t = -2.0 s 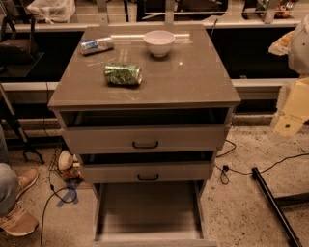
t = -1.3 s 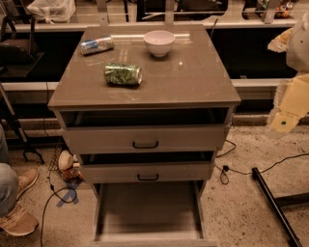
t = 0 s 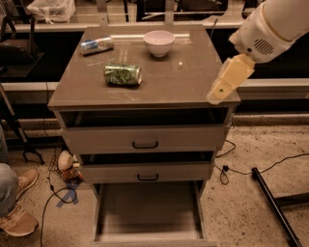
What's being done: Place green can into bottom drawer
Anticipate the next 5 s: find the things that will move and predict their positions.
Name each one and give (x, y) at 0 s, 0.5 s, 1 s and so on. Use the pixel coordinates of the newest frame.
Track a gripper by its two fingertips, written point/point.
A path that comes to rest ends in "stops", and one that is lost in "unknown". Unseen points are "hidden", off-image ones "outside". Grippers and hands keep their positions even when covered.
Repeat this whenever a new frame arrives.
robot gripper: (211, 101)/(211, 93) (188, 93)/(189, 85) (156, 82)/(158, 74) (136, 80)/(139, 72) (117, 81)/(120, 71) (105, 81)/(109, 70) (105, 83)/(110, 71) (104, 86)/(109, 73) (106, 87)/(111, 73) (110, 85)/(115, 73) (116, 86)/(120, 73)

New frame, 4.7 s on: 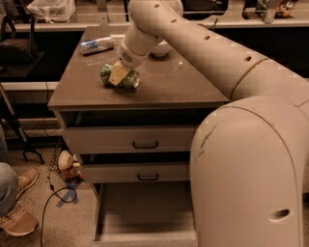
green can: (120, 76) (127, 77) (143, 83) (156, 91) (164, 111) (173, 143) (173, 158) (169, 164) (160, 177) (158, 181) (156, 185)
robot gripper: (112, 85)/(116, 72) (118, 86)/(122, 73) (132, 92)/(136, 80) (145, 99)/(149, 86) (152, 120)/(155, 107) (160, 153)/(162, 140) (160, 168)/(163, 155) (157, 173)/(160, 161) (150, 184)/(153, 174) (148, 188)/(151, 178) (147, 192)/(150, 182)

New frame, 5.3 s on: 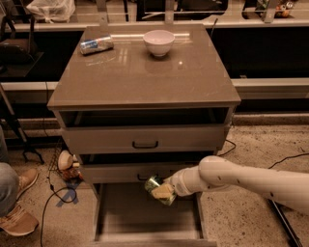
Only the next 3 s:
green can: (160, 190) (164, 201) (165, 207) (162, 214) (159, 216) (157, 217) (155, 218)
robot gripper: (152, 196)/(154, 187) (157, 205)/(159, 197) (158, 211)/(159, 204) (155, 217)/(157, 209) (152, 220)/(154, 212) (149, 222)/(152, 212) (146, 224)/(150, 212)

